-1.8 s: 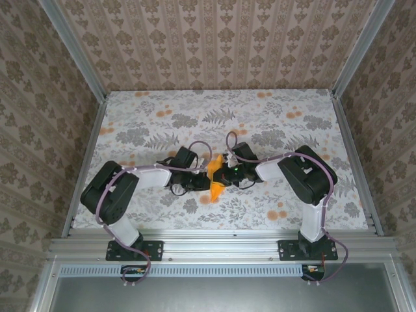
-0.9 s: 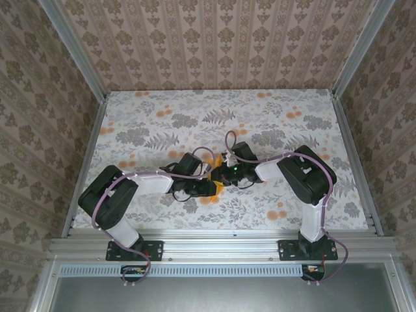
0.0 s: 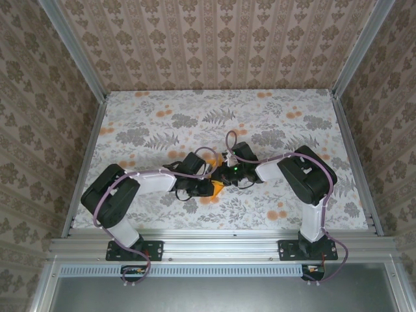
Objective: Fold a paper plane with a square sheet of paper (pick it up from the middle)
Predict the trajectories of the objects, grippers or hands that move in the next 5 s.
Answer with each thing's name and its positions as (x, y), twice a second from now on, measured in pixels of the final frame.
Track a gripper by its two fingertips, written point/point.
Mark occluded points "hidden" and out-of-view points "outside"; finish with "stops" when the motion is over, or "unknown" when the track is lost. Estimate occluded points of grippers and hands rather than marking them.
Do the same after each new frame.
robot's left gripper: (210, 193)/(212, 193) (211, 193)/(213, 193) (212, 193)/(213, 193) (212, 193)/(213, 194) (211, 196)/(214, 197) (213, 198)/(214, 198) (213, 199)/(214, 199) (215, 201)/(215, 201) (211, 203)/(215, 203) (218, 190)/(221, 190) (218, 196)/(220, 196)
robot's right gripper: (209, 180)/(211, 181) (214, 173)/(217, 175) (216, 171)/(218, 172) (215, 174)/(216, 175) stops

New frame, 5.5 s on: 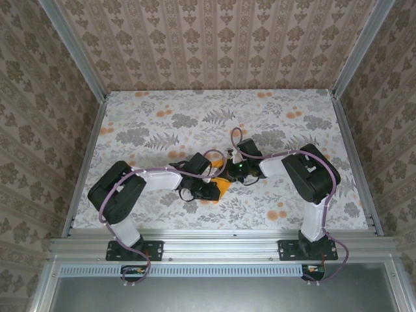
robot's left gripper: (216, 199)/(218, 199) (215, 200)/(217, 200) (215, 200)/(216, 200) (215, 200)/(216, 200) (214, 202)/(215, 202) (214, 203)/(216, 203) (214, 203)/(216, 203) (214, 203)/(216, 203) (214, 203)/(217, 203) (215, 189)/(220, 190) (215, 188)/(220, 188)
robot's right gripper: (217, 177)/(218, 177) (218, 176)/(219, 177) (219, 172)/(220, 173) (223, 162)/(224, 163) (230, 153)/(232, 154) (224, 168)/(226, 170) (220, 177)/(222, 178) (228, 168)/(231, 169) (229, 168)/(233, 170) (224, 172)/(229, 175) (221, 176)/(226, 179)

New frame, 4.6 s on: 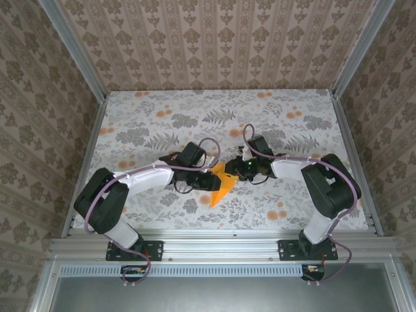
orange folded paper: (222, 182) (223, 182) (224, 181) (224, 181) (226, 180) (226, 179) (225, 180) (224, 180) (224, 179) (220, 176) (217, 163)
robot's left gripper: (215, 188)/(220, 188) (214, 188)/(218, 188) (213, 190)/(216, 190) (212, 190)/(215, 190) (213, 190)/(215, 190) (214, 185)/(218, 185) (218, 185)/(221, 185) (218, 188)/(219, 188) (217, 188)/(218, 188) (211, 178)/(218, 177) (202, 175)/(213, 172)
robot's right gripper: (223, 172)/(228, 175) (221, 177)/(226, 180) (221, 178)/(226, 181) (222, 176)/(228, 179) (224, 174)/(231, 177) (223, 173)/(229, 176) (221, 174)/(227, 177) (219, 176)/(224, 179) (219, 180)/(222, 182) (219, 180)/(220, 180) (216, 161)/(216, 161)

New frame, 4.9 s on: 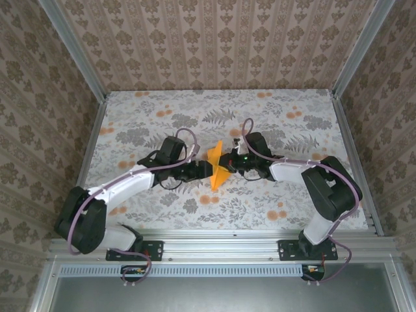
orange folded paper: (218, 166) (216, 153) (216, 150) (217, 150) (218, 149) (218, 150) (218, 150) (213, 151) (208, 152) (212, 160) (221, 169)
robot's left gripper: (202, 175)/(213, 173) (205, 175)/(215, 168) (211, 168)/(216, 162) (209, 171)/(216, 162) (213, 171)/(218, 162) (214, 163)/(216, 159) (214, 162)/(214, 161) (206, 164)/(207, 163) (177, 159)/(178, 159) (196, 173)/(197, 174) (215, 185)/(219, 191)
robot's right gripper: (216, 164)/(217, 164) (216, 152)/(216, 152) (215, 148)/(215, 148) (217, 147)/(217, 148) (218, 145)/(218, 146) (219, 148)/(219, 148) (219, 148)/(219, 148) (221, 147)/(223, 150) (237, 150)/(241, 156) (247, 149)/(252, 155) (253, 153)/(258, 159)

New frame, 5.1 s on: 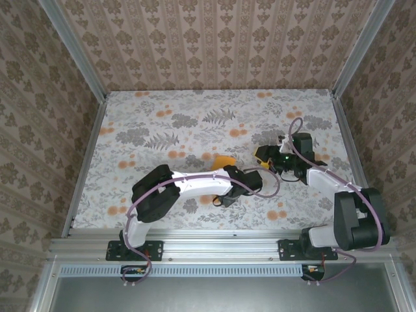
orange folded paper: (222, 171) (222, 179) (222, 179) (222, 179) (224, 179) (226, 179) (227, 179) (229, 178) (230, 177) stops
robot's left gripper: (217, 187)/(221, 194) (221, 189)/(231, 199) (190, 174)/(202, 176) (184, 176)/(196, 175) (187, 179)/(198, 177) (199, 182)/(210, 179) (209, 184)/(218, 180) (214, 178)/(221, 175) (215, 181)/(217, 180) (213, 180)/(219, 179) (218, 178)/(223, 177)
robot's right gripper: (253, 154)/(258, 161) (244, 163)/(248, 168) (223, 181)/(226, 183) (216, 188)/(219, 189) (226, 191)/(227, 191) (227, 190)/(228, 190) (228, 190)/(228, 190) (228, 190)/(228, 190) (231, 188)/(231, 188) stops

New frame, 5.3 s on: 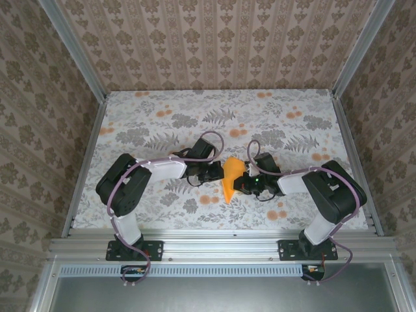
robot's left gripper: (221, 177)/(222, 177) (218, 178)/(218, 178) (220, 178)/(220, 178) (226, 177)/(227, 177) (227, 178)/(228, 178) (227, 179)/(228, 179) (228, 179)/(229, 179) (231, 179)/(232, 179) (232, 179)/(233, 179) (232, 180)/(234, 180) (231, 178)/(237, 177)
robot's right gripper: (232, 187)/(232, 188) (232, 183)/(233, 184) (230, 185)/(232, 185) (231, 185)/(232, 185) (231, 185)/(232, 185) (232, 182)/(233, 183) (234, 186)/(235, 186) (233, 185)/(234, 185) (234, 185)/(235, 185) (236, 183)/(237, 184) (238, 179)/(239, 180)

